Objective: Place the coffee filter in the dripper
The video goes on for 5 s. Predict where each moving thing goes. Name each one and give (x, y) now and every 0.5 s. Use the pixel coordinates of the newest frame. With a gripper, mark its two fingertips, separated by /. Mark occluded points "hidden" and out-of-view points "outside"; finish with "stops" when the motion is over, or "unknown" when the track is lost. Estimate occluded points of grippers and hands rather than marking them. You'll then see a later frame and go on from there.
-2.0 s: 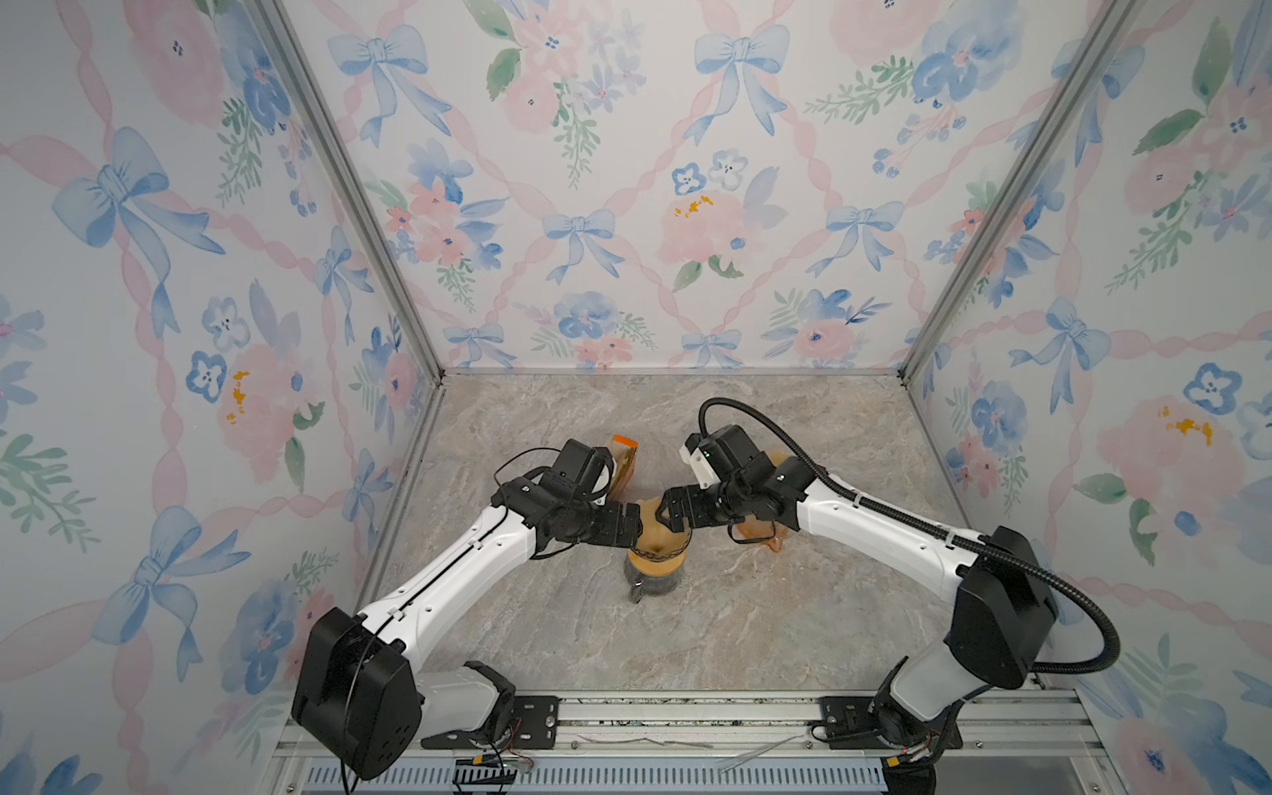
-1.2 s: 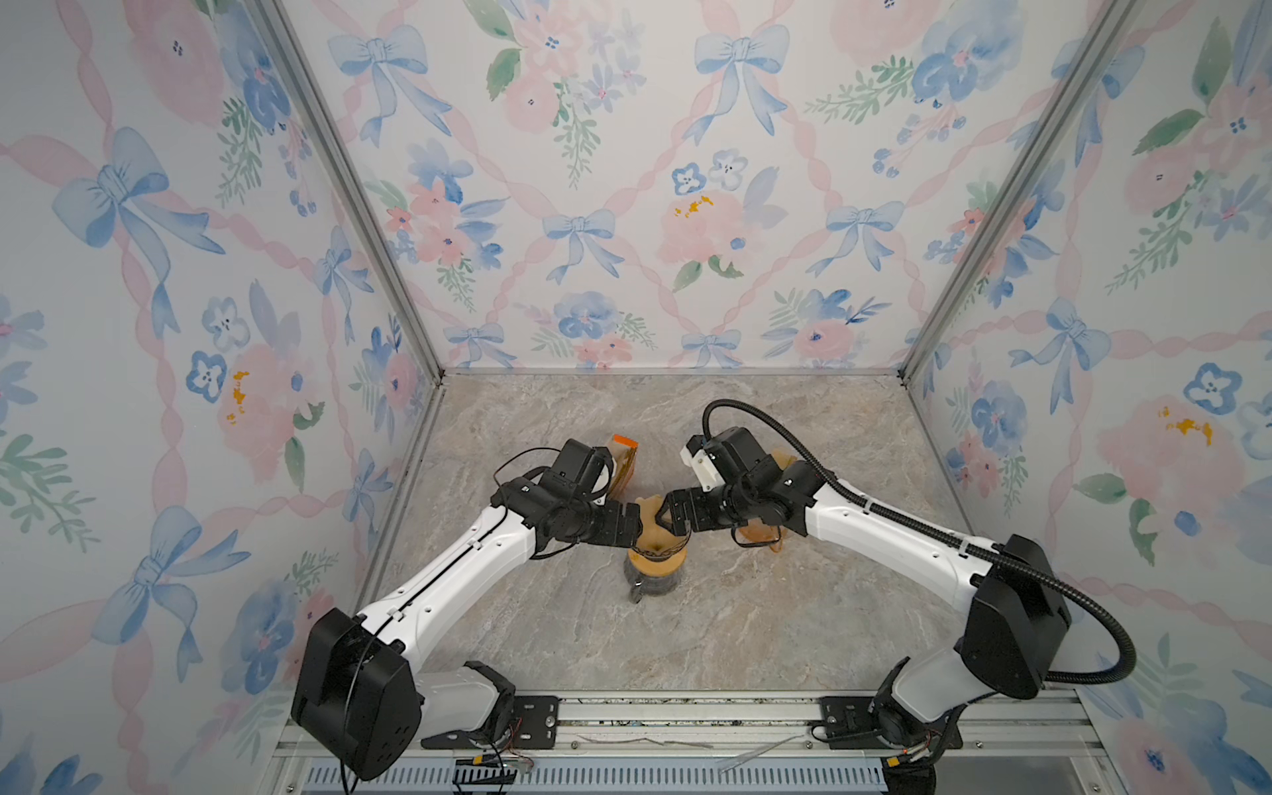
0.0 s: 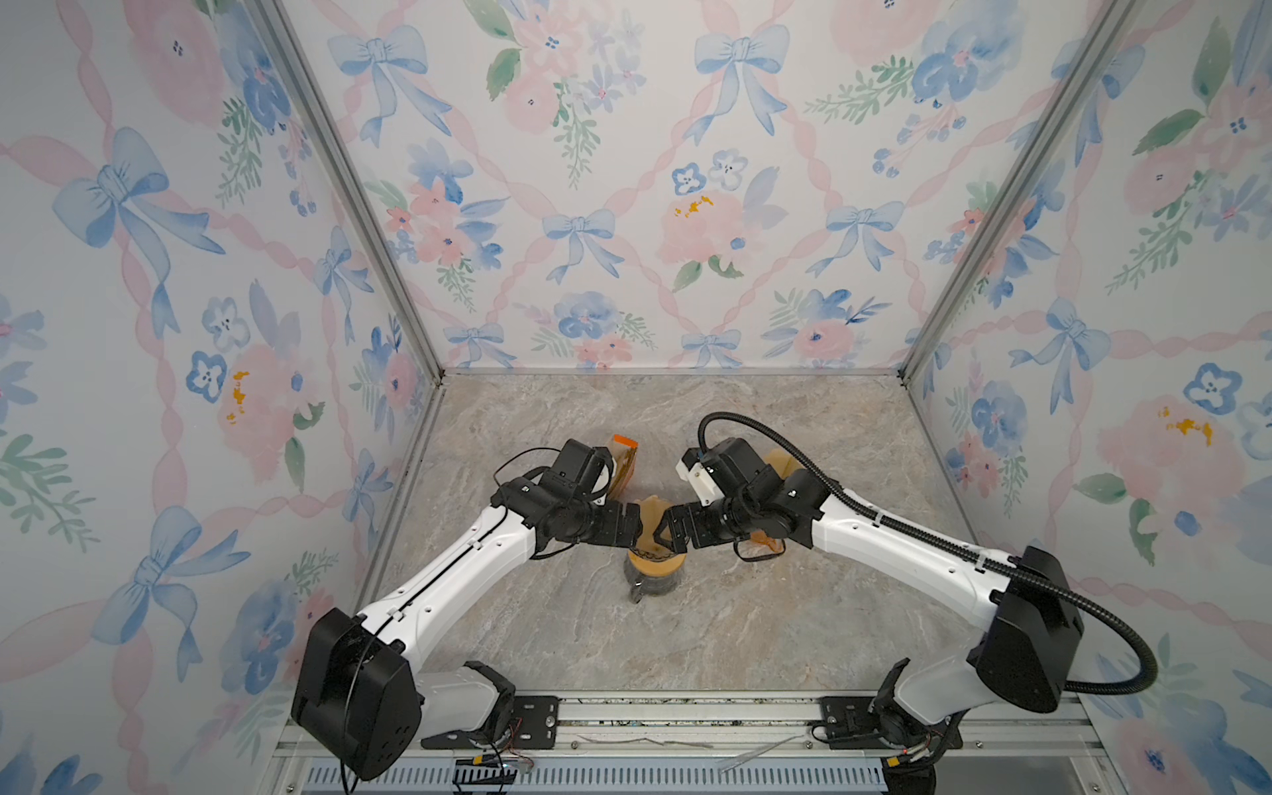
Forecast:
robot's right gripper: (656, 537)/(698, 529) (668, 527)/(712, 521) (669, 528)/(714, 521) (669, 528)/(714, 522) (671, 526)/(715, 521) (671, 516)/(715, 511) (660, 516)/(702, 512) (666, 525)/(708, 521) (668, 524)/(709, 520) (670, 514)/(711, 512) (671, 513)/(712, 512)

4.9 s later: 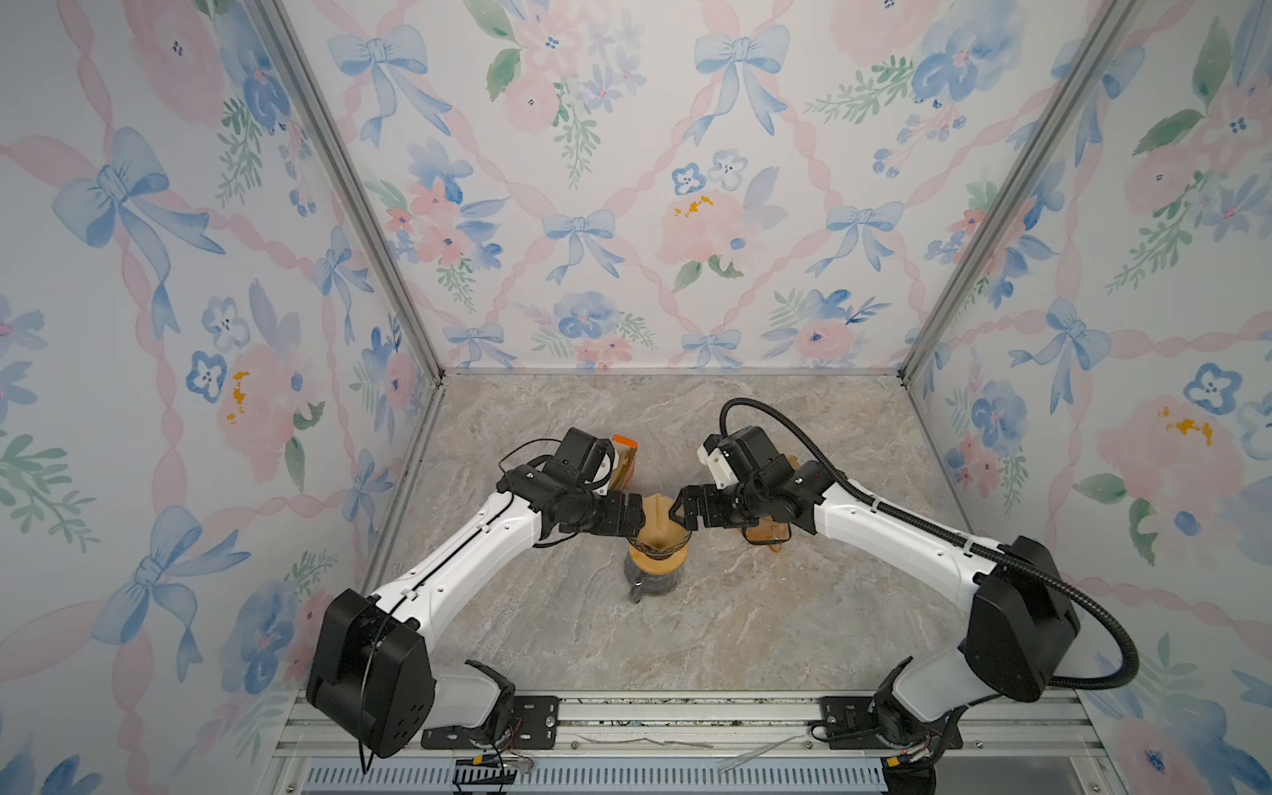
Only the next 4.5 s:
robot's left gripper: (595, 520)/(644, 522) (599, 515)/(647, 517) (598, 502)/(647, 505) (568, 454)/(619, 454) (514, 465)/(563, 456) (490, 491)/(542, 486) (493, 483)/(543, 482) stops
robot's right gripper: (671, 514)/(713, 513) (672, 503)/(712, 501) (678, 496)/(719, 491) (728, 454)/(775, 451) (808, 456)/(865, 460) (829, 478)/(885, 486) (827, 477)/(883, 484) (829, 475)/(882, 482) (833, 467)/(885, 474) (827, 482)/(875, 489)

